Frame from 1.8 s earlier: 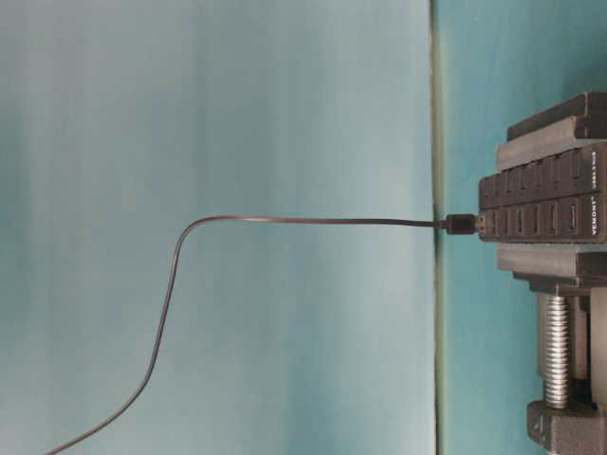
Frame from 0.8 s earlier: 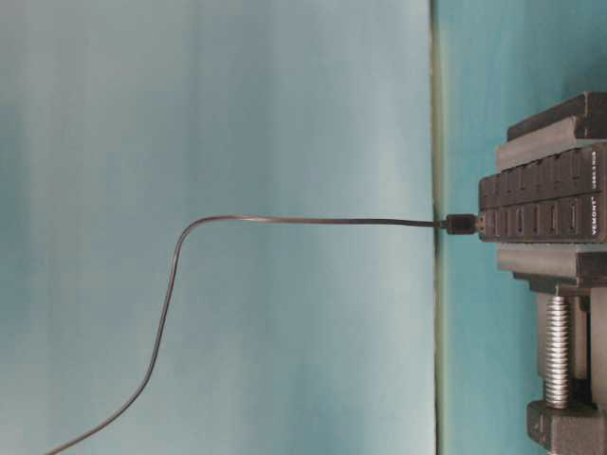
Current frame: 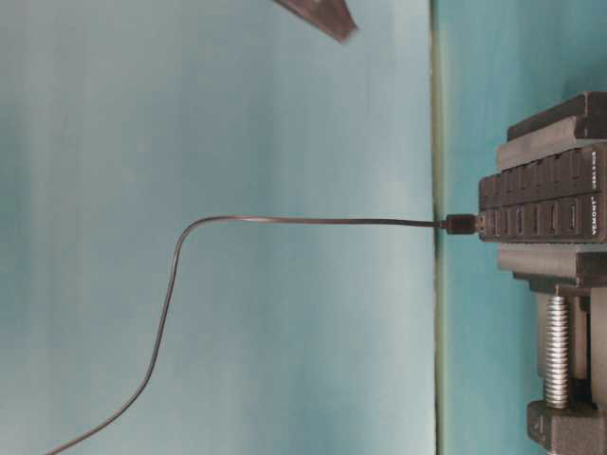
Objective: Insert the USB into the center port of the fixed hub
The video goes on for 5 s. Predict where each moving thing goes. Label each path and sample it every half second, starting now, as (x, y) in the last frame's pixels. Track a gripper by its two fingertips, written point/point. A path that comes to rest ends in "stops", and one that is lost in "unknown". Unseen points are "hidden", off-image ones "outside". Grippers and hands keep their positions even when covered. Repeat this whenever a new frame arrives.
black robot gripper: (349, 36)/(346, 38) (392, 90)/(390, 92) (422, 141)/(419, 142) (432, 175)/(428, 176) (435, 187)/(432, 189) (430, 195)/(427, 195) (441, 211)/(437, 209) (452, 227)/(447, 223) (457, 232)/(452, 227) stops

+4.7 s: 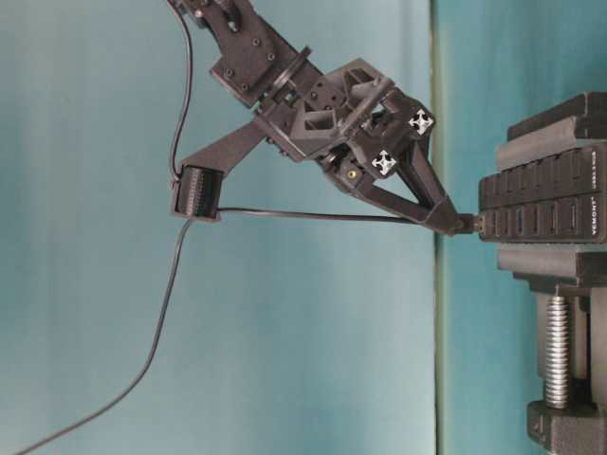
black USB plug with cable: (462, 223) (459, 224) (429, 227) (415, 232) (390, 232) (370, 230) (374, 233) (415, 229) (447, 227) (474, 225) (482, 223)
black robot gripper: (458, 227)/(455, 225) (455, 229)/(452, 227) (424, 233)/(421, 230) (409, 238)/(406, 235) (384, 238)/(382, 235) (363, 237)/(361, 234) (366, 240)/(364, 237) (408, 236)/(405, 233) (440, 234)/(437, 231) (469, 232)/(465, 229) (478, 230)/(474, 228)

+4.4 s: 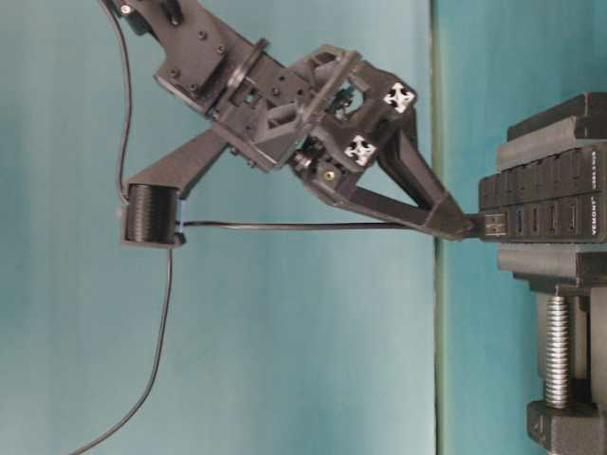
black USB plug with cable: (472, 226) (480, 224) (488, 222) (496, 220) (498, 224) (500, 223) (503, 222) stops
black robot gripper: (468, 232)/(464, 229) (476, 231)/(472, 228) (485, 229)/(481, 226) (493, 228)/(489, 225) (496, 232)/(492, 229) (500, 231)/(496, 228) (506, 230)/(502, 227) (511, 230)/(507, 227) (515, 229)/(511, 227) (516, 229)/(513, 227) (521, 227)/(510, 223)

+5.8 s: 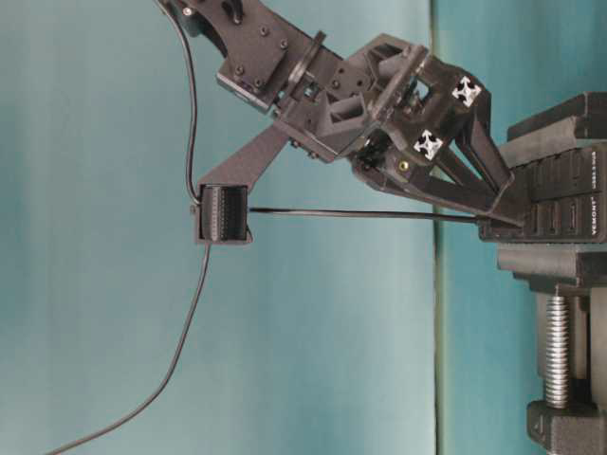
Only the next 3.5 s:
black robot gripper: (527, 220)/(501, 214) (511, 205)/(476, 201) (489, 181)/(453, 181) (449, 156)/(417, 161) (415, 128)/(387, 136) (378, 113)/(355, 123) (370, 107)/(348, 117) (372, 105)/(350, 116)

